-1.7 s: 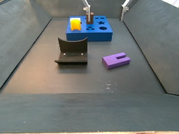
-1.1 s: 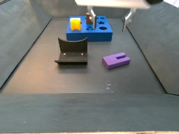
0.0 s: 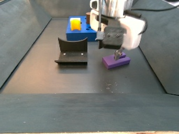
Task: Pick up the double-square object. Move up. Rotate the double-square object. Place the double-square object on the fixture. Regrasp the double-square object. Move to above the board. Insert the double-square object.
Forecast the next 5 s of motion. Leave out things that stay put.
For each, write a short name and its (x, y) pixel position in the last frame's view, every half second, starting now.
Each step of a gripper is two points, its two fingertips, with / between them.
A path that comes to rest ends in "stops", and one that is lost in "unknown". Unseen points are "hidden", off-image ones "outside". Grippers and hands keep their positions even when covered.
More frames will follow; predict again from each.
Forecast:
purple double-square block: (116, 60) (116, 60) (116, 60) (116, 60) (116, 60) (116, 61) (116, 61) (117, 60) (118, 54) (122, 49) (126, 49)
gripper: (101, 49)/(115, 59) (98, 49)/(108, 60) (102, 51)/(110, 63) (104, 52)/(113, 64) (106, 58)/(116, 70) (109, 61)/(114, 66) (110, 61)/(114, 66) (109, 61)/(114, 67) (111, 54)/(116, 59) (115, 49)/(121, 54) (118, 49)/(121, 55)

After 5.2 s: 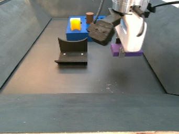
purple double-square block: (126, 50) (126, 51) (126, 53) (125, 54) (124, 54) (123, 56) (121, 62) (119, 66) stops
gripper: (118, 49)/(120, 55) (120, 49)/(118, 54) (121, 49)/(117, 54) (123, 50)/(115, 53) (123, 51)/(114, 52) (124, 52)/(114, 53) (122, 59)/(113, 60) (126, 61)/(106, 62) (129, 53)/(108, 54) (132, 43)/(109, 44) (129, 43)/(111, 49)

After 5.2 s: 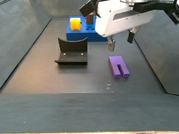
gripper: (128, 42)/(112, 50) (125, 41)/(115, 52) (121, 40)/(120, 53) (118, 40)/(124, 53) (114, 40)/(128, 52) (111, 41)/(131, 51) (110, 43)/(132, 49) (109, 45)/(132, 47) (109, 48)/(132, 48) (108, 56)/(130, 56) (107, 61)/(128, 61)

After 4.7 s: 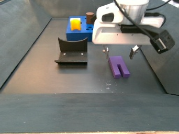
purple double-square block: (119, 66) (119, 66) (119, 64) (121, 56) (124, 45) (127, 34) (129, 22) hidden hidden hidden (84, 14)
gripper: (108, 58)/(129, 59) (107, 63)/(127, 63) (112, 62)/(121, 62) (114, 52)/(124, 52) (115, 43)/(126, 43) (118, 31)/(129, 31) (113, 14)/(125, 15) outside outside (85, 3)/(96, 3) (77, 12)/(88, 13)

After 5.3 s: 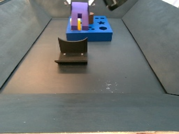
purple double-square block: (80, 16) (78, 26) (75, 36) (73, 45) (73, 47) stops
gripper: (73, 12)/(84, 13) (67, 12)/(78, 12) (68, 27)/(78, 27) (68, 42)/(77, 42) (64, 45)/(81, 44) (60, 36)/(81, 36) (58, 22)/(80, 21) (58, 6)/(81, 4) (58, 5)/(82, 3) (58, 6)/(82, 3) (58, 6)/(82, 4)

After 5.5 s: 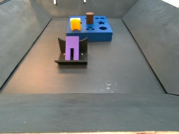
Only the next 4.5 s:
purple double-square block: (72, 48) (72, 48) (72, 48) (72, 48) (72, 48) (72, 48) (72, 47) (68, 37) (63, 21) (60, 10)
gripper: (58, 5)/(83, 3) (58, 3)/(84, 2) (60, 10)/(84, 8) (63, 27)/(85, 26) (64, 40)/(84, 38) (64, 45)/(84, 44) (68, 43)/(77, 43) (63, 31)/(73, 31) (58, 15)/(69, 15) outside

